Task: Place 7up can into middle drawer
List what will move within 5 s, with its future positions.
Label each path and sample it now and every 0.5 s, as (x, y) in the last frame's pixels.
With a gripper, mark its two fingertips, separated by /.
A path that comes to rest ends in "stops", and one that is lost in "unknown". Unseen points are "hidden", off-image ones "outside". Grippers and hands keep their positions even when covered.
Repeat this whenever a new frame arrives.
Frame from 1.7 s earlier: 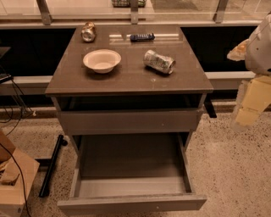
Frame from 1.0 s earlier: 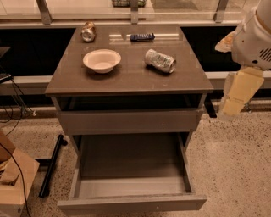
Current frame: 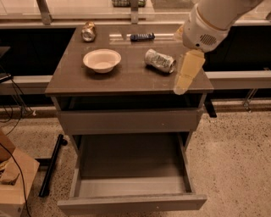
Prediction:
silver 7up can: (160, 61) (160, 61) (160, 61) (160, 61) (160, 61) (160, 61) (160, 61) (159, 66) (163, 65) (166, 58) (174, 53)
robot gripper with yellow fingers: (179, 92)/(175, 37) (171, 85)/(167, 37) (165, 80)/(163, 38) (161, 77)/(162, 39) (156, 74)/(161, 40) (152, 74)/(158, 46) (148, 73)/(156, 51) (150, 73)/(156, 58) (154, 72)/(160, 57) (158, 67)/(162, 49) (166, 65)/(167, 42)

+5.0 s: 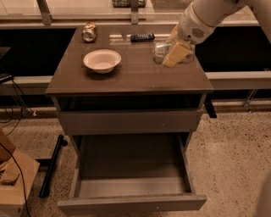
silver 7up can: (174, 53) (171, 70) (165, 90) (157, 111) (149, 132) (147, 135) (145, 138) (144, 156) (144, 165) (145, 171) (149, 175)
robot gripper with yellow fingers: (166, 65)/(167, 42) (162, 83)/(162, 57) (157, 103)/(156, 77) (150, 124)/(149, 100) (143, 144)/(142, 122) (141, 147)/(140, 125) (139, 149)/(138, 129) (137, 166)/(138, 148) (137, 174)/(139, 157) (138, 179)/(141, 162) (141, 182)/(145, 167)

